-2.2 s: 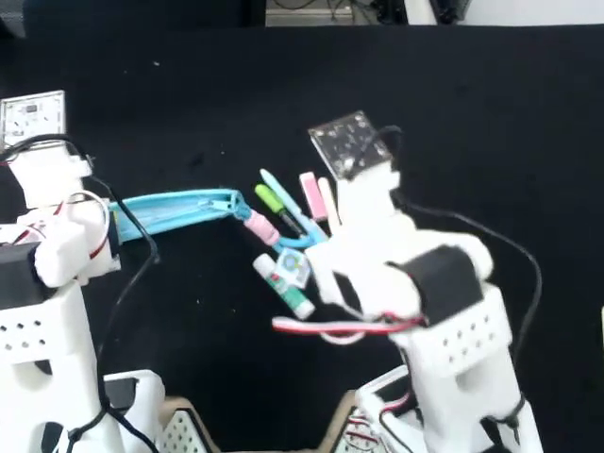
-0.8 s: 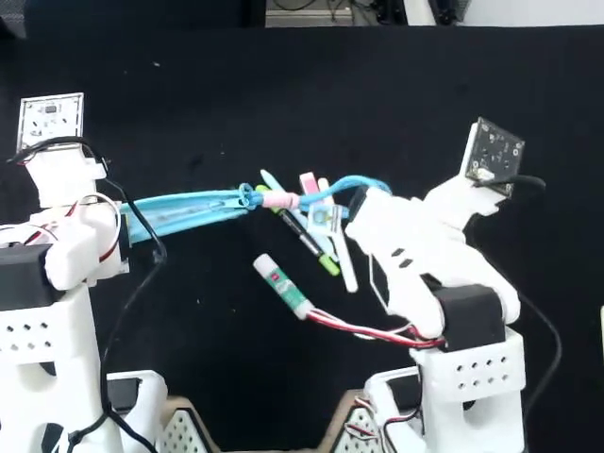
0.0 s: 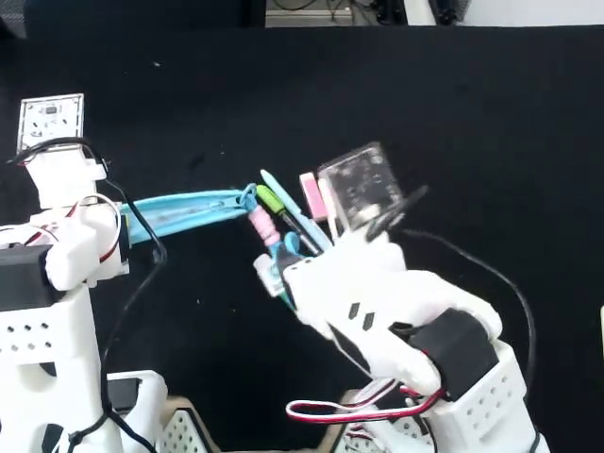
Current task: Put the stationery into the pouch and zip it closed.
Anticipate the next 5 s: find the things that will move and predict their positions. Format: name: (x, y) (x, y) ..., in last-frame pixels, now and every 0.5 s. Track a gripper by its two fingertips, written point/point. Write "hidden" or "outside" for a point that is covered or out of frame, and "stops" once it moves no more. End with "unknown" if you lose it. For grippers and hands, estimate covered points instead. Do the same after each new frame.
right gripper: (280, 253)/(287, 248) (262, 258)/(283, 230) (243, 264)/(279, 212) (240, 262)/(280, 207) (247, 255)/(284, 210) (254, 248)/(288, 214) (255, 243)/(285, 205) (252, 238)/(276, 189) (249, 234)/(268, 172) (247, 229)/(261, 183) (245, 225)/(257, 211)

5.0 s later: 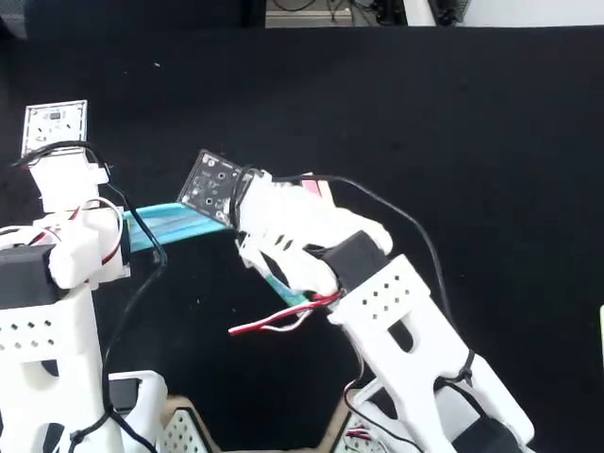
right gripper: (245, 225)/(257, 211) (255, 227)/(261, 218) (280, 230)/(286, 222) (291, 231)/(297, 223) (302, 231)/(308, 223) (324, 225)/(332, 219) (352, 204)/(387, 201) (346, 220)/(390, 215) (332, 242)/(369, 233) (327, 250)/(364, 237) (323, 257)/(358, 240)

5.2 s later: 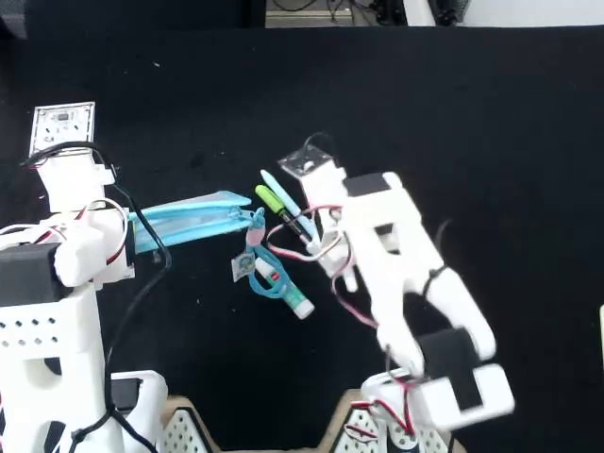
blue zipper pouch: (188, 220) (174, 219) (165, 219) (165, 219) (165, 219) (165, 219) (165, 219) (165, 219) (165, 219) (171, 220) (177, 221)
green and white glue stick: (284, 286) (284, 286) (293, 282) (345, 266) (410, 275) (424, 299) (424, 297) (422, 289) (419, 280) (346, 261) (273, 241)
left gripper: (130, 235)/(134, 232) (114, 236)/(117, 233) (104, 236)/(108, 233) (104, 236)/(108, 233) (104, 236)/(108, 233) (104, 236)/(108, 233) (104, 236)/(108, 233) (104, 236)/(108, 233) (104, 236)/(108, 233) (111, 236)/(114, 233) (118, 236)/(121, 233)
right gripper: (321, 260)/(356, 242) (298, 288)/(328, 270) (294, 299)/(312, 287) (341, 281)/(361, 271) (402, 285)/(423, 281) (414, 297)/(435, 299) (414, 291)/(435, 291) (411, 280)/(432, 278) (409, 269)/(429, 265) (334, 253)/(355, 240) (259, 237)/(281, 214)

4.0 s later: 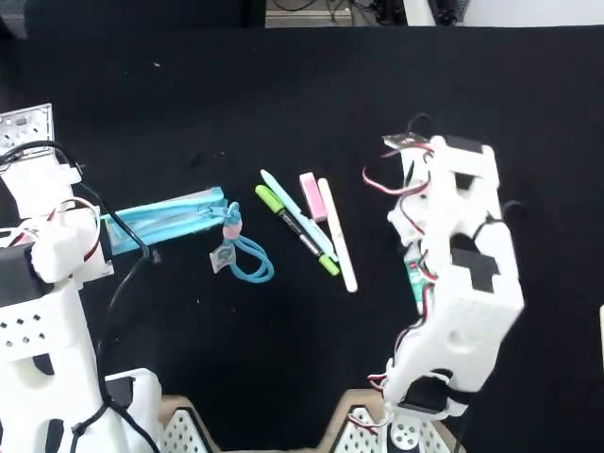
blue zipper pouch: (165, 219) (171, 220) (177, 221) stops
green and white glue stick: (419, 280) (346, 261) (273, 241) (217, 228) (187, 226) (172, 225) (172, 231) (160, 226) stops
left gripper: (104, 236)/(108, 233) (111, 236)/(114, 233) (118, 236)/(121, 233) stops
right gripper: (409, 269)/(429, 265) (334, 253)/(355, 240) (259, 237)/(281, 214) (201, 227)/(223, 198) (169, 225)/(189, 196) (154, 225)/(172, 197) (165, 238)/(187, 206) (195, 227)/(235, 184) (261, 215)/(297, 192) (313, 206)/(345, 198) (305, 207)/(335, 197)

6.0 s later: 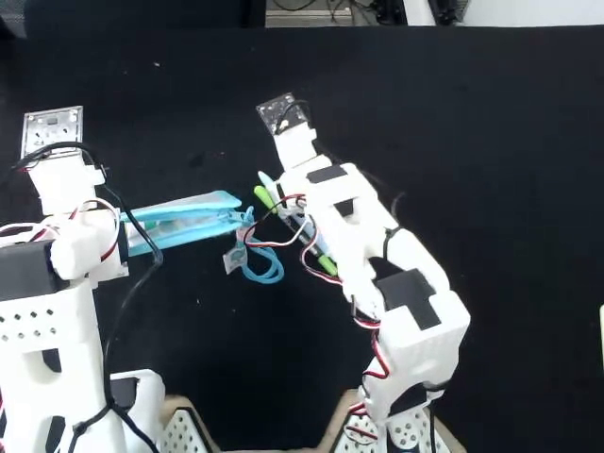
pink eraser: hidden hidden hidden hidden hidden hidden (405, 249) (407, 247) (411, 244) (386, 241) (320, 236)
right gripper: (298, 206)/(325, 193) (298, 203)/(320, 192) (299, 202)/(318, 191) (302, 203)/(319, 193) (307, 196)/(324, 188) (344, 212)/(361, 206) (388, 236)/(405, 232) (399, 237)/(416, 234) (402, 233)/(420, 231) (373, 230)/(393, 224) (297, 230)/(321, 213)

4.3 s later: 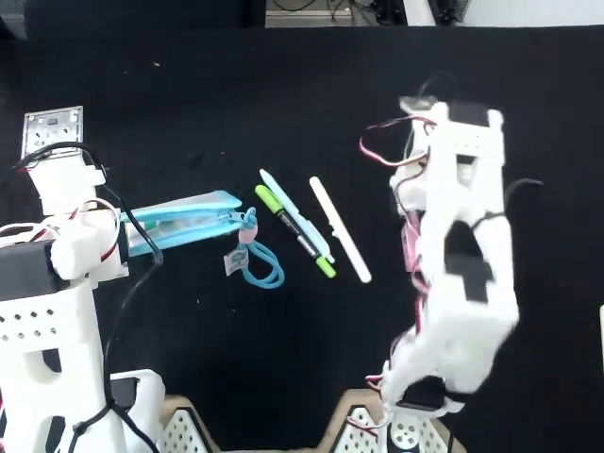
pink eraser: (412, 243) (346, 238) (286, 233) (246, 229) (206, 224) (188, 223) (183, 225) stops
white pen: (340, 229) (340, 229) (340, 229) (340, 229) (340, 229) (340, 229) (340, 229) (340, 229) (340, 229) (340, 229) (378, 233)
right gripper: (404, 230)/(422, 228) (327, 230)/(349, 217) (259, 229)/(284, 208) (223, 229)/(245, 206) (187, 229)/(206, 204) (204, 210)/(233, 184) (256, 181)/(303, 152) (327, 149)/(388, 133) (322, 192)/(370, 181) (309, 195)/(334, 186) (353, 201)/(369, 195)

